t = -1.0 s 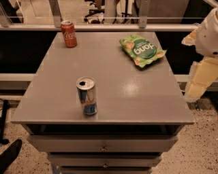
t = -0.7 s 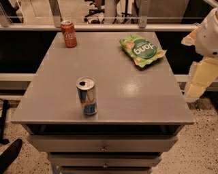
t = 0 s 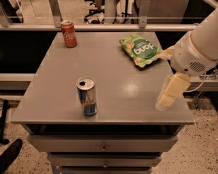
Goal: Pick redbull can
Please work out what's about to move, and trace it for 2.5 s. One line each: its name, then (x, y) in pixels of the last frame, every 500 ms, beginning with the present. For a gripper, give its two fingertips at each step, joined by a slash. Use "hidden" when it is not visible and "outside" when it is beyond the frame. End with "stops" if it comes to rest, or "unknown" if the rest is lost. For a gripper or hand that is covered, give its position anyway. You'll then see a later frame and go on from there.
Red Bull can: (87, 96) (87, 96) (87, 96) (88, 94) (91, 88) (94, 82)
robot gripper: (159, 108)/(157, 55) (128, 114)/(133, 66) (105, 116)/(112, 70) (93, 114)/(100, 71) (91, 102)/(98, 72) (90, 91)/(97, 72)

